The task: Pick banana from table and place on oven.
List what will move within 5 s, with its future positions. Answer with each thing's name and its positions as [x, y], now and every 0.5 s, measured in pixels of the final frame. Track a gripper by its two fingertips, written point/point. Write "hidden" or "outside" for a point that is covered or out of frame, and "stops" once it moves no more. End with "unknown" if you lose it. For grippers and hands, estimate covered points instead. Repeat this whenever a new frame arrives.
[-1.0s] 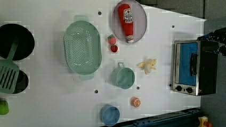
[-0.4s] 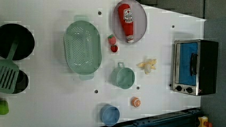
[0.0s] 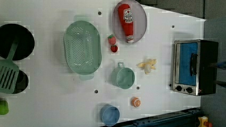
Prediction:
peeled toy banana: [148, 66] [148, 66] [148, 66] [148, 66] [150, 65] [159, 63] [186, 63] [200, 66] [215, 69] [222, 71] [217, 70]
black robot gripper: [207, 66]/[214, 82] [166, 65]/[174, 78] [151, 63]/[159, 74] [145, 64]/[151, 73] [145, 64]/[150, 70] [155, 63]/[160, 68] [181, 62]/[187, 68] [196, 65]/[202, 70] [211, 67]/[216, 72] [220, 68]/[225, 74] [218, 64]/[225, 75]

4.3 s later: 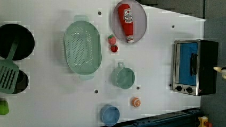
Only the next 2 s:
peeled toy banana: [224, 71] [219, 70] [214, 69] [211, 68] [211, 68]
black robot gripper: [221, 69]/[225, 74] [219, 65]/[225, 74] [217, 62]/[225, 75] [216, 60]/[225, 76] outside

